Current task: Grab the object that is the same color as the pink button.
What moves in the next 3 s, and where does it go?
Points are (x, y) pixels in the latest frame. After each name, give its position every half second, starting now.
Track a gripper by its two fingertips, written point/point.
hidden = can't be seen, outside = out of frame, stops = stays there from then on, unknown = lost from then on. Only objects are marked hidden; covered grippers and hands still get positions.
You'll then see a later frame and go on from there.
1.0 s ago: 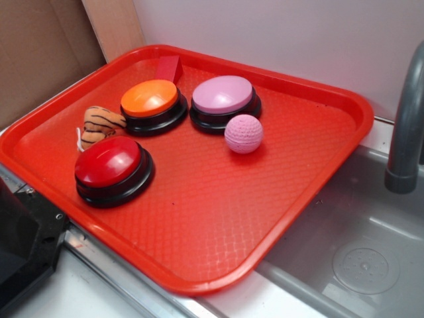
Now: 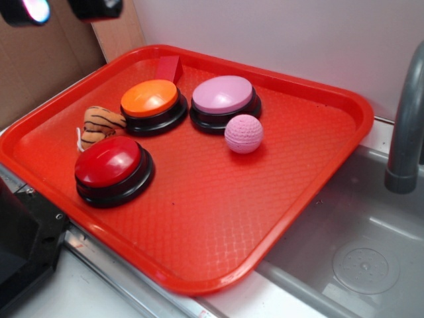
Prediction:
pink dimpled ball: (244, 134) (244, 134) (246, 133) (250, 133) (254, 134) (212, 96) (178, 50)
robot's right gripper: (20, 35)/(72, 28) (118, 79)/(178, 58) (186, 116)/(242, 101) (209, 132)/(262, 120) (221, 137)/(261, 128) (192, 96)/(224, 100) (130, 27)/(156, 31)

